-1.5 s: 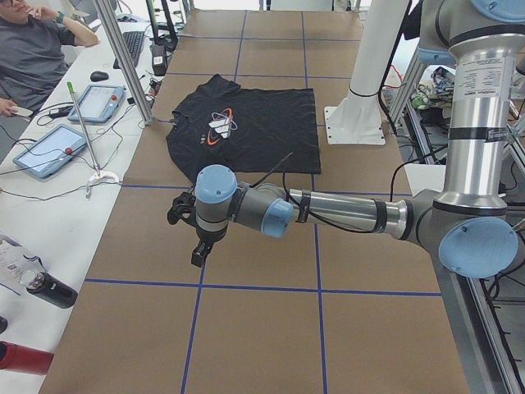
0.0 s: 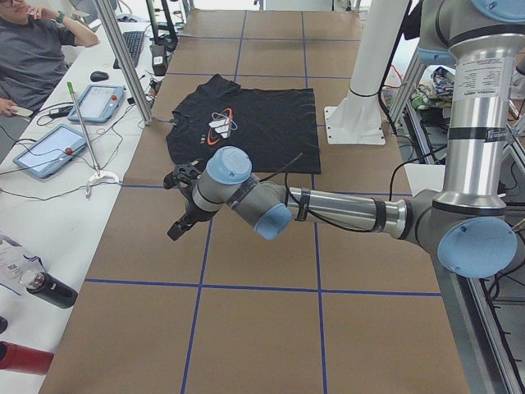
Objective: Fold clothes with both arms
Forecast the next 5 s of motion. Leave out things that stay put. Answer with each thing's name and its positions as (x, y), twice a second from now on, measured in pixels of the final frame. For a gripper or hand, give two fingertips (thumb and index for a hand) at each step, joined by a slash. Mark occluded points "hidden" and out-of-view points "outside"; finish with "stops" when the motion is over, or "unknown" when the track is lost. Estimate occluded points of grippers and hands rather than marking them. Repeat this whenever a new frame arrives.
human hand on the right: (32, 15)/(27, 10) (32, 15)/(27, 10) (32, 16)/(27, 10) (32, 16)/(26, 9) (31, 16)/(26, 9) (31, 16)/(26, 8) (32, 16)/(27, 10) (32, 16)/(27, 8) (33, 15)/(27, 7) (34, 14)/(26, 5) (48, 28)/(47, 22)
robot's left gripper: (175, 235)/(198, 217) (145, 196)/(169, 179) (154, 170)/(173, 154) (153, 165)/(170, 150) (158, 164)/(175, 150) stops
robot's right gripper: (255, 5)/outside (242, 4)/outside (218, 17)/(217, 10) (209, 46)/(210, 39) (211, 65)/(213, 58) (218, 74)/(219, 67) (221, 78)/(221, 73) (220, 77)/(220, 76) (218, 73)/(218, 73) (215, 73)/(215, 73) (215, 87)/(215, 87)

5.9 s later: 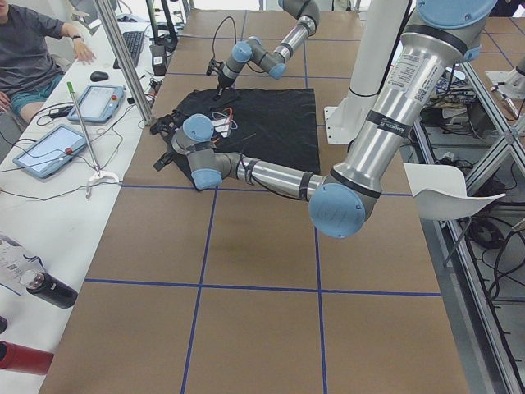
human hand on the right: (79, 58)/(92, 61) (76, 58)/(86, 62) (74, 58)/(81, 64) (75, 59)/(84, 63) (76, 60)/(86, 62) (77, 61)/(88, 61) outside outside outside outside outside
robot's left gripper: (159, 166)/(176, 151) (165, 171)/(179, 154) (183, 183)/(190, 165) (190, 197)/(196, 180) (194, 193)/(198, 181) (196, 186)/(197, 183) (196, 176)/(196, 176) (198, 155)/(198, 155) (207, 141)/(207, 141) (207, 139)/(207, 136) (211, 124)/(218, 111)
robot's right gripper: (215, 99)/(216, 97) (206, 84)/(209, 74) (212, 56)/(212, 46) (218, 49)/(217, 40) (220, 49)/(218, 39) stops

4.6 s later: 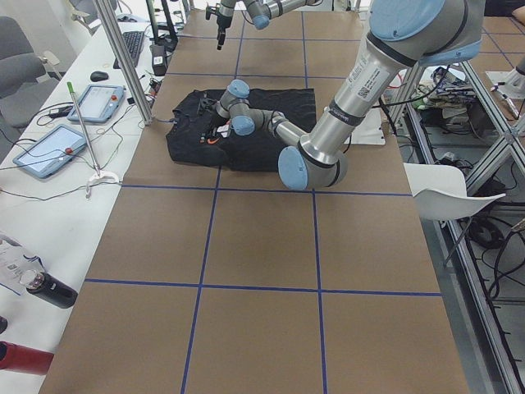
robot's left gripper: (207, 137)/(208, 132) (215, 120)/(223, 106) (235, 128)/(245, 113) (264, 158)/(271, 141) (291, 171)/(295, 154) (309, 174)/(311, 157) (316, 174)/(318, 162) (317, 174)/(319, 166) (318, 169)/(318, 168) stops
robot's right gripper: (220, 49)/(219, 40) (222, 48)/(224, 39) (238, 50)/(241, 42) (276, 70)/(277, 62) (299, 80)/(299, 71) (303, 80)/(303, 72) (303, 80)/(303, 72) (303, 80)/(303, 72) (303, 80)/(303, 72) (305, 81)/(305, 72) (308, 87)/(308, 78)

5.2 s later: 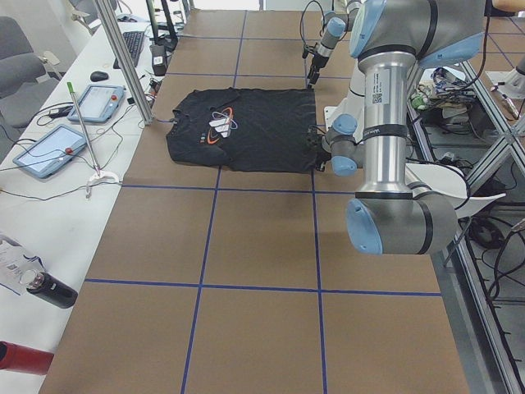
black printed T-shirt: (244, 130) (244, 130) (244, 130) (244, 130) (244, 130) (244, 130) (244, 129) (245, 126) (251, 120) stops
human hand on the right: outside outside outside outside outside outside outside (75, 46)/(82, 54) (93, 53)/(103, 54) (89, 55)/(100, 54) (72, 54)/(83, 55)
robot's left gripper: (315, 166)/(315, 166) (314, 168)/(314, 168) (314, 168)/(314, 168) (314, 168)/(314, 168) (313, 168)/(313, 168) (313, 168)/(313, 168) (313, 164)/(314, 163) (319, 144)/(319, 144) (325, 118)/(325, 117) (351, 105)/(351, 105) (321, 118)/(321, 117)
robot's right gripper: (309, 88)/(309, 79) (311, 89)/(311, 81) (312, 90)/(312, 84) (313, 90)/(313, 86) (313, 91)/(313, 87) (313, 89)/(313, 89) (309, 84)/(309, 84) (301, 73)/(301, 73) (315, 62)/(315, 62) (339, 53)/(339, 53) (308, 61)/(308, 61)

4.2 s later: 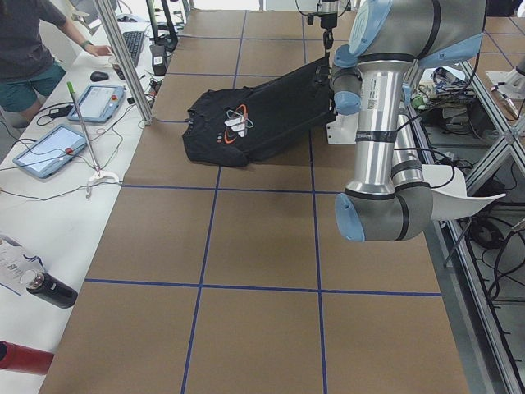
black printed T-shirt: (253, 118) (252, 120) (251, 121) (250, 123) (248, 123) (247, 123) (245, 123) (243, 123) stops
human hand on the left: outside outside outside outside outside outside (14, 98)/(15, 107) (23, 104)/(23, 111) (33, 109)/(33, 117) stops
human hand on the right: (99, 55)/(112, 53) (82, 54)/(94, 54) (65, 54)/(76, 55) (48, 53)/(58, 56) (52, 55)/(61, 58) (59, 56)/(66, 60) (65, 57)/(71, 62) (65, 54)/(65, 61) (63, 50)/(57, 58) (67, 63)/(63, 71) (84, 65)/(85, 71)
robot's left gripper: (336, 111)/(336, 111) (349, 108)/(349, 107) (297, 120)/(297, 120) (259, 119)/(259, 119) (246, 123)/(246, 123) (230, 134)/(230, 134) (217, 148)/(217, 148) (210, 152)/(210, 152) (206, 149)/(206, 148) (205, 151)/(205, 150) (204, 153)/(205, 152)
robot's right gripper: (329, 56)/(329, 56) (332, 54)/(332, 54) (292, 62)/(292, 62) (263, 57)/(263, 57) (250, 55)/(250, 55) (239, 62)/(239, 62) (234, 69)/(234, 69) (233, 70)/(233, 70) (231, 68)/(231, 68) stops

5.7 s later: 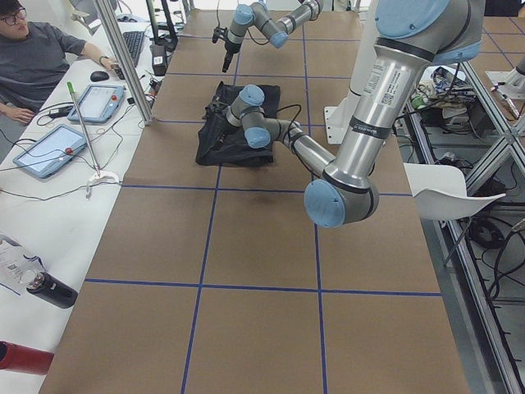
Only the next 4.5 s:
black printed T-shirt: (240, 126) (240, 126) (240, 126) (240, 126) (239, 126) (239, 126) (234, 130) (225, 138) (220, 139) (216, 141)
human hand on the right: (109, 68)/(118, 70) (89, 53)/(95, 60) (73, 47)/(75, 55) (60, 45)/(56, 53) stops
robot's left gripper: (213, 149)/(220, 134) (234, 154)/(241, 138) (257, 164)/(261, 147) (263, 164)/(266, 152) (266, 160)/(267, 154) (268, 156)/(268, 155) (245, 168)/(246, 168) (200, 185)/(200, 185) (170, 178)/(171, 177) (167, 173)/(177, 164)

